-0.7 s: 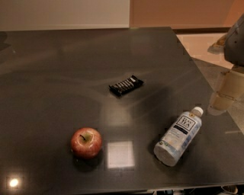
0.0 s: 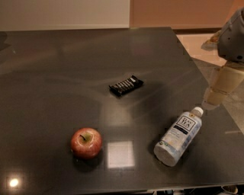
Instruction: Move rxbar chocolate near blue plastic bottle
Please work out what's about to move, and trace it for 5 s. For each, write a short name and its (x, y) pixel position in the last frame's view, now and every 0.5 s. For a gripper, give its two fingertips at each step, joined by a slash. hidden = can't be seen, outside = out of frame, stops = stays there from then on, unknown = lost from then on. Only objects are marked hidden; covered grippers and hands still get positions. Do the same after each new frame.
robot gripper: (207, 107)/(203, 47) (190, 93)/(183, 40) (172, 86)/(163, 37) (156, 84)/(143, 41) (144, 89)/(126, 51) (141, 92)/(122, 58) (138, 94)/(121, 65) (136, 96)/(121, 71) (133, 97)/(121, 78) (130, 93)/(122, 81) (131, 89)/(127, 82)

